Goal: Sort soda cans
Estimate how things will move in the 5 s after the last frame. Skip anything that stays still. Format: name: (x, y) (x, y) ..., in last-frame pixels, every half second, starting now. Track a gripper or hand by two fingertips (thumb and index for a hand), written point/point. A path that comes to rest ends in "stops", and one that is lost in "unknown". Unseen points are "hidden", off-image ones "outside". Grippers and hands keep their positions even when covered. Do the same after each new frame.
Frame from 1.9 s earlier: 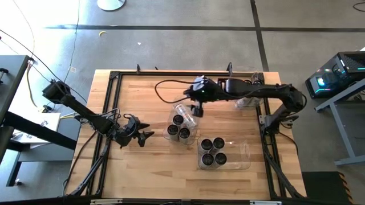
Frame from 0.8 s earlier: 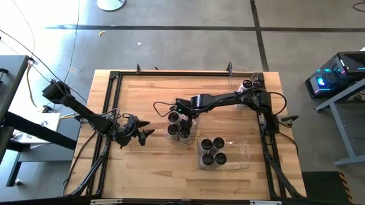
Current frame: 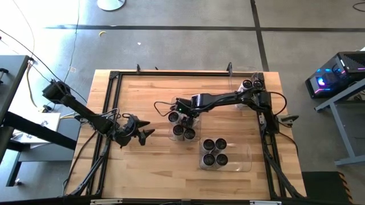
silver soda can: (175, 120) (181, 117) (188, 121) (186, 121) (182, 121) stops
silver soda can: (189, 136) (201, 127) (199, 128) (199, 128) (195, 128) (195, 128) (195, 128) (195, 128) (195, 129) (195, 130) (195, 132)
robot's left gripper: (150, 123)/(155, 130) (151, 123)/(155, 130) (154, 119)/(159, 128) (154, 120)/(159, 129) (154, 120)/(159, 129) (156, 115)/(160, 124) (158, 110)/(163, 118) stops
robot's right gripper: (188, 120)/(191, 113) (192, 112)/(195, 105) (192, 106)/(195, 101) (192, 110)/(196, 101) (189, 112)/(194, 103) (194, 105)/(196, 93) (195, 120)/(194, 107) (192, 127)/(193, 114) (191, 133)/(191, 121) (190, 135)/(189, 126) (189, 136)/(189, 127)

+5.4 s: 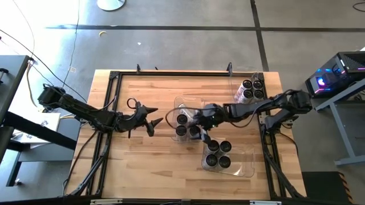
silver soda can: (188, 114) (189, 114) (189, 114) (189, 114) (186, 115) (186, 115) (187, 114) (187, 113) (188, 111) (189, 109) (190, 104)
silver soda can: (182, 122) (182, 122) (182, 122) (180, 123) (177, 122) (176, 121) (176, 119) (175, 118) (176, 116) (177, 114) (179, 112)
silver soda can: (181, 133) (181, 133) (181, 133) (181, 133) (179, 133) (179, 133) (180, 132) (180, 131) (181, 129) (182, 128) (181, 126)
robot's right gripper: (190, 139)/(188, 128) (184, 117)/(186, 105) (186, 110)/(192, 101) (186, 117)/(192, 109) (185, 118)/(191, 110) (190, 117)/(196, 108) (186, 121)/(192, 112) (188, 121)/(193, 112) (188, 118)/(192, 112) (189, 115)/(193, 110) (188, 110)/(193, 105)

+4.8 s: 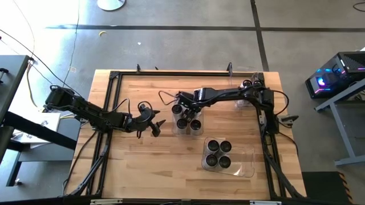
silver soda can: (190, 108) (192, 98) (194, 90) (194, 90) (190, 97) stops
robot's left gripper: (160, 112)/(166, 120) (160, 113)/(166, 121) (160, 113)/(166, 121) (161, 114)/(166, 122) (167, 97)/(172, 109) (182, 88)/(184, 102) (194, 94)/(194, 108) (195, 97)/(196, 107) (193, 93)/(196, 102) stops
robot's right gripper: (189, 113)/(194, 107) (191, 107)/(196, 102) (195, 96)/(200, 90) (196, 97)/(201, 90) (192, 107)/(194, 98) (191, 108)/(193, 99) (191, 108)/(193, 99) (192, 107)/(194, 96) (194, 99)/(198, 86) (197, 97)/(201, 84) (203, 97)/(206, 83)

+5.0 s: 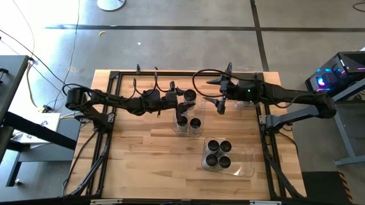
silver soda can: (190, 100) (190, 100) (190, 100) (190, 100) (190, 100) (194, 97) (200, 93) (198, 102) (195, 111) (194, 115) (194, 117)
robot's left gripper: (193, 94)/(196, 103) (193, 93)/(196, 103) (193, 94)/(196, 104) (193, 94)/(196, 104) (193, 93)/(196, 103) (193, 93)/(196, 103) (187, 90)/(190, 103) (164, 94)/(168, 106) (161, 108)/(163, 120) (160, 110)/(162, 123) (162, 122)/(162, 134)
robot's right gripper: (203, 97)/(206, 83) (201, 99)/(204, 86) (189, 103)/(191, 89) (186, 102)/(187, 92) (186, 105)/(187, 91) (186, 103)/(186, 93) (195, 94)/(197, 84) (195, 101)/(198, 93) (190, 112)/(193, 104) (189, 116)/(192, 106) (193, 110)/(196, 98)

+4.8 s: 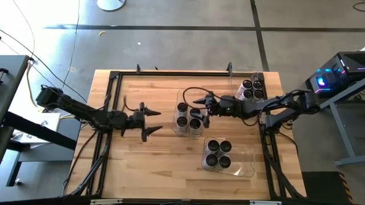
clear plastic bin: (189, 113) (189, 113) (189, 113) (190, 113) (182, 107) (176, 100) (170, 93) (168, 90) stops
silver soda can: (194, 117) (194, 117) (194, 117) (194, 117) (188, 109) (181, 102) (176, 95) (172, 92) stops
silver soda can: (182, 111) (182, 111) (182, 111) (182, 111) (175, 107) (169, 100) (164, 93) (161, 88) stops
silver soda can: (182, 125) (182, 125) (182, 125) (183, 125) (180, 119) (174, 112) (168, 104) (163, 100) stops
silver soda can: (194, 126) (194, 126) (194, 126) (194, 126) (191, 118) (185, 110) (178, 103) (173, 100) stops
robot's left gripper: (161, 114)/(163, 126) (165, 122)/(163, 134) (176, 124)/(174, 133) (177, 128)/(176, 132) (175, 128)/(175, 128) (168, 121)/(168, 121) (161, 111)/(161, 112) (156, 103)/(155, 108) (155, 101)/(155, 106) (150, 105)/(151, 109) (149, 106)/(151, 110)
robot's right gripper: (190, 114)/(193, 103) (196, 108)/(199, 96) (196, 114)/(198, 101) (196, 115)/(198, 102) (196, 115)/(198, 103) (196, 116)/(198, 103) (196, 116)/(198, 104) (196, 116)/(198, 104) (196, 116)/(198, 104) (191, 119)/(194, 108) (183, 105)/(187, 100)

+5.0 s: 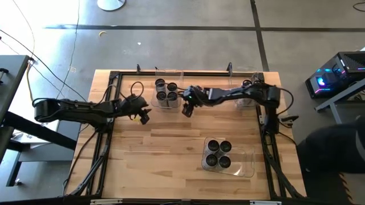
clear plastic bin: (229, 157) (229, 157) (229, 157) (229, 157) (229, 157) (229, 156) (229, 155) (229, 155) (228, 154) (225, 153) (221, 153)
silver soda can: (223, 148) (223, 148) (223, 148) (223, 148) (223, 148) (223, 147) (222, 146) (222, 146) (221, 146) (217, 144) (215, 142)
silver soda can: (210, 162) (210, 162) (210, 162) (210, 162) (210, 162) (210, 160) (210, 159) (210, 159) (211, 161) (216, 167) (222, 169)
silver soda can: (222, 163) (222, 163) (222, 163) (222, 163) (222, 163) (223, 162) (223, 161) (223, 161) (223, 162) (227, 162) (230, 159)
human hand: outside outside (330, 159)/(332, 163) (330, 191)/(330, 189) outside outside outside outside outside outside outside
robot's left gripper: (149, 106)/(151, 110) (151, 103)/(154, 107) (148, 105)/(150, 109) (151, 114)/(153, 118) (153, 126)/(155, 131) stops
robot's right gripper: (183, 105)/(187, 100) (180, 97)/(182, 93) (186, 90)/(188, 86) (210, 106)/(213, 101) (238, 143)/(242, 138) (240, 149)/(243, 143) (239, 151)/(240, 142) (250, 157)/(256, 152) (251, 151)/(254, 149) (243, 137)/(243, 137) (229, 127)/(229, 127)

